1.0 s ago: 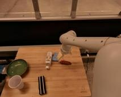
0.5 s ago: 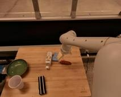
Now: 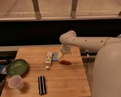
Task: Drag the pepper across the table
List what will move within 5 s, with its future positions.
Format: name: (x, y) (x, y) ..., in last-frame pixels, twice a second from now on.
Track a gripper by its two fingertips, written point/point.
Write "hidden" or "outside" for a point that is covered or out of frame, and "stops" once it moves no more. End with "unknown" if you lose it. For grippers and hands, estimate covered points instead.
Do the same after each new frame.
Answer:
robot's right gripper: (59, 59)/(69, 54) (59, 59)/(69, 54) (59, 60)/(69, 55) (62, 59)/(72, 55) (61, 59)/(71, 54) (61, 59)/(71, 55) (60, 61)/(70, 56) (60, 63)/(69, 58) (60, 64)/(69, 59) (61, 65)/(69, 61) (63, 64)/(66, 62)

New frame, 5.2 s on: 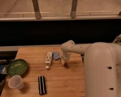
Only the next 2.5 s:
dark red pepper: (64, 64) (63, 64) (58, 63) (53, 62) (49, 59) (46, 57)
robot's right gripper: (64, 63)/(65, 63) (62, 63)/(63, 63) (58, 63)/(58, 63) (53, 62)/(54, 62) (50, 60)/(50, 59) (44, 56)/(44, 56)

